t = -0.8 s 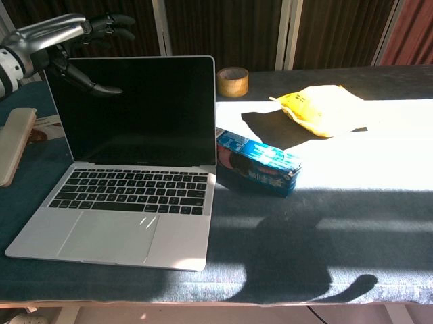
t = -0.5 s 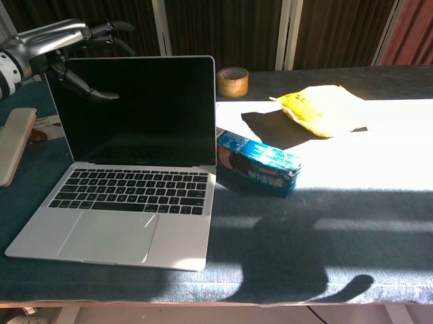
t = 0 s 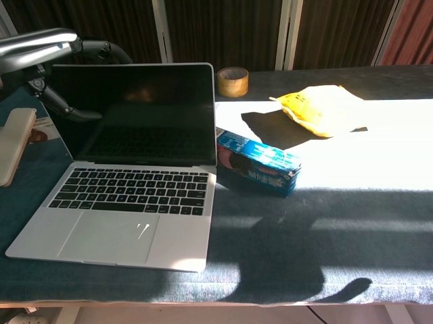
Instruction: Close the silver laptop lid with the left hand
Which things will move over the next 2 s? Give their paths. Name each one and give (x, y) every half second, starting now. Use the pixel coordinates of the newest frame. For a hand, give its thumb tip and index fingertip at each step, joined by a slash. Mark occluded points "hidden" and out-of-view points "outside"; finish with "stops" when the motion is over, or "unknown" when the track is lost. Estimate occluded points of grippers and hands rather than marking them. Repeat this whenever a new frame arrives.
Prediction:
silver laptop: (124, 168) (119, 209) (121, 217) stops
robot hand: (101, 116)/(129, 65) (43, 207)/(101, 147) (22, 303)/(99, 233) (10, 323)/(102, 253) outside

